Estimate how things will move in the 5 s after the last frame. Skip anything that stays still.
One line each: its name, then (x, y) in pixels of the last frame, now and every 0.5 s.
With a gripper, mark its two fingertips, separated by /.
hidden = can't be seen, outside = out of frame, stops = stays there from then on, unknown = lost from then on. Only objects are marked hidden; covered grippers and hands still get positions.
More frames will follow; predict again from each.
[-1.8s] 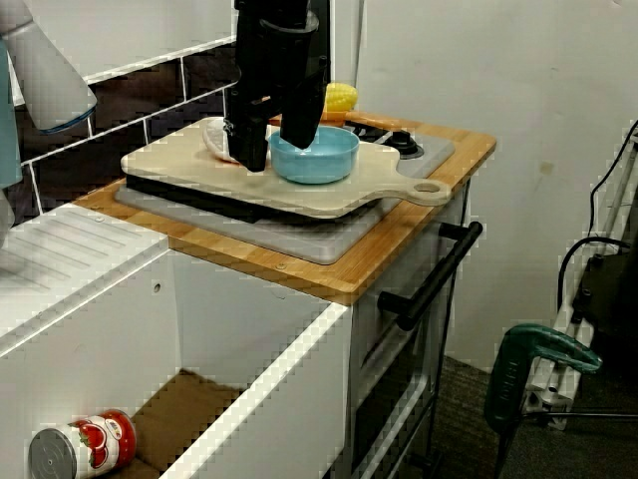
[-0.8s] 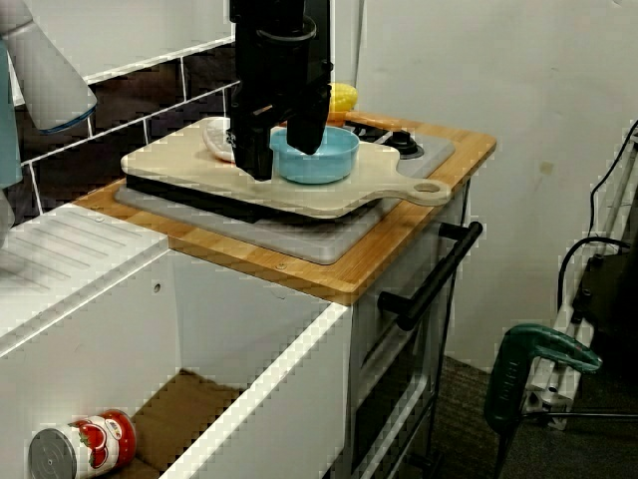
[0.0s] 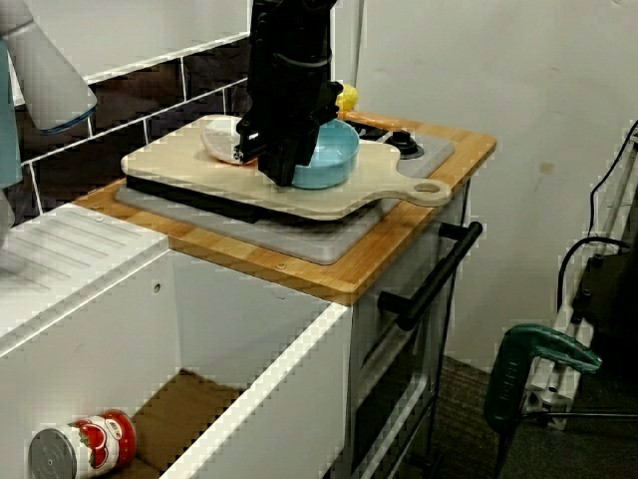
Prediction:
light blue bowl: (315, 154) (325, 131) (328, 109) (320, 87) (312, 65) (280, 78) (268, 90) (257, 101) (254, 109) (251, 118) (250, 120)
black robot gripper: (282, 185)/(301, 164) (290, 162)/(308, 141) (292, 138)/(309, 117) (284, 114)/(302, 94) (276, 90)/(294, 70) (243, 101)/(262, 81) (231, 112)/(250, 94) (220, 121)/(241, 103) (213, 121)/(246, 101) (206, 121)/(250, 98) (206, 129)/(253, 105)

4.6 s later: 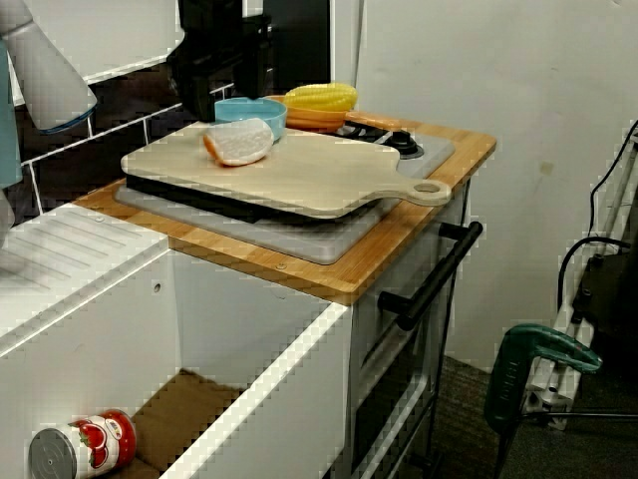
black robot gripper: (204, 121)/(251, 98) (207, 131)/(253, 106) (209, 141)/(255, 115) (207, 149)/(252, 121) (187, 148)/(229, 117) (167, 147)/(205, 113) (155, 147)/(188, 111) (156, 151)/(185, 115) (163, 164)/(193, 129) (175, 169)/(203, 135) (187, 167)/(214, 132)

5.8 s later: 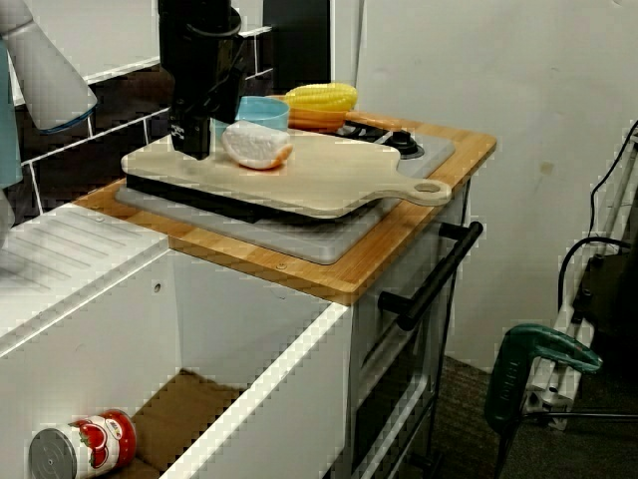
white and orange toy sushi: (256, 145) (261, 146) (264, 147) (262, 147) (263, 148) (264, 149) (267, 149) (271, 149) stops
black robot gripper: (199, 159)/(226, 123) (206, 159)/(233, 123) (210, 161)/(236, 125) (209, 164)/(235, 128) (210, 167)/(236, 130) (211, 170)/(237, 132) (204, 166)/(229, 128) (194, 159)/(219, 121) (190, 160)/(216, 122) (195, 170)/(221, 134) (200, 181)/(226, 146)

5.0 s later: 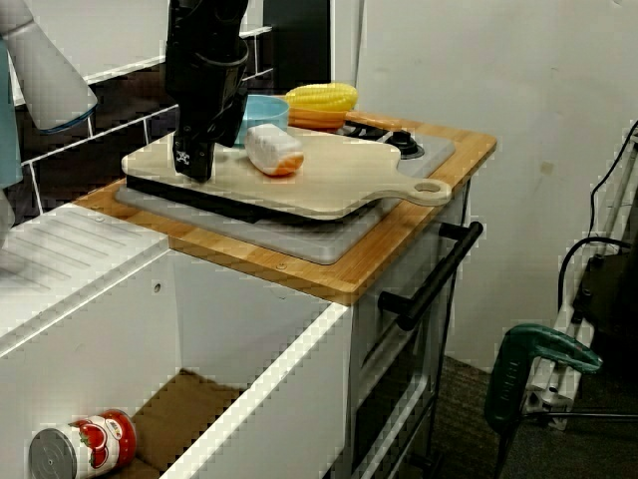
white and orange toy sushi: (274, 150) (275, 150) (276, 151) (277, 151) (278, 152) (281, 152) (284, 153) (281, 152) (280, 142) (283, 119) (285, 96)
black robot gripper: (200, 181)/(226, 146) (213, 181)/(239, 145) (227, 177)/(253, 141) (241, 168)/(266, 131) (255, 159)/(280, 122) (261, 161)/(287, 124) (267, 163)/(293, 126) (261, 171)/(286, 136) (258, 167)/(281, 136) (260, 144)/(280, 118) (262, 121)/(279, 101)

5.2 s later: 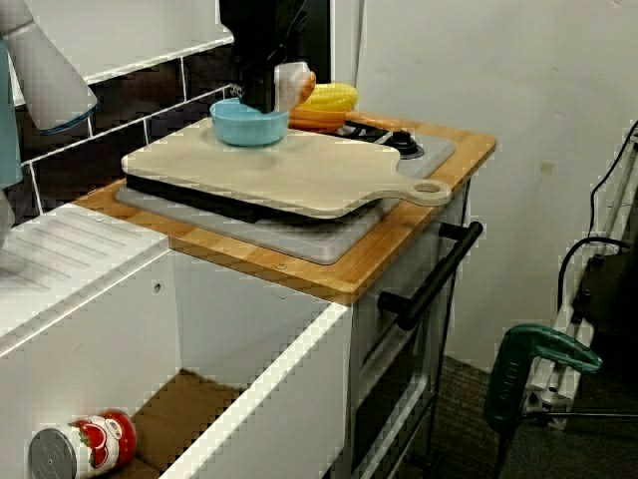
white and orange toy sushi: (286, 87) (272, 90) (258, 94) (248, 101) (249, 112) stops
black robot gripper: (263, 112)/(278, 94) (251, 114)/(266, 96) (238, 116)/(253, 98) (230, 119)/(248, 99) (238, 119)/(267, 92) (249, 109)/(280, 79) (259, 99)/(292, 65) (284, 102)/(319, 73) (310, 104)/(347, 80) (335, 107)/(374, 88) (353, 111)/(391, 93)

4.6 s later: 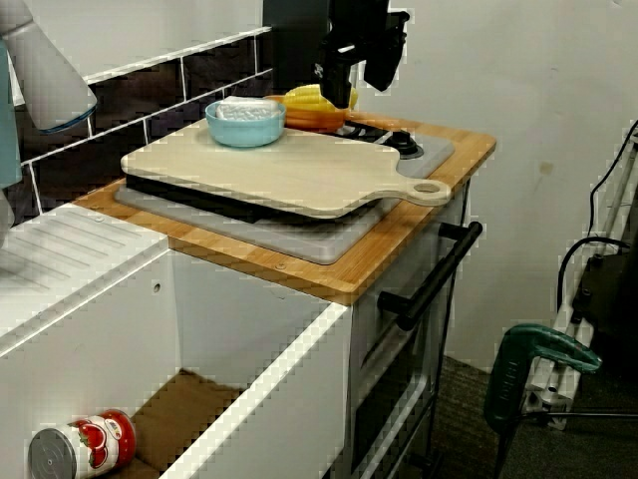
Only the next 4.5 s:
black robot gripper: (340, 108)/(380, 90) (357, 111)/(393, 93) (374, 115)/(407, 97) (372, 118)/(404, 101) (371, 122)/(401, 105) (366, 126)/(396, 109) (361, 130)/(390, 113) (356, 133)/(384, 118) (357, 136)/(378, 123) (358, 138)/(373, 128)

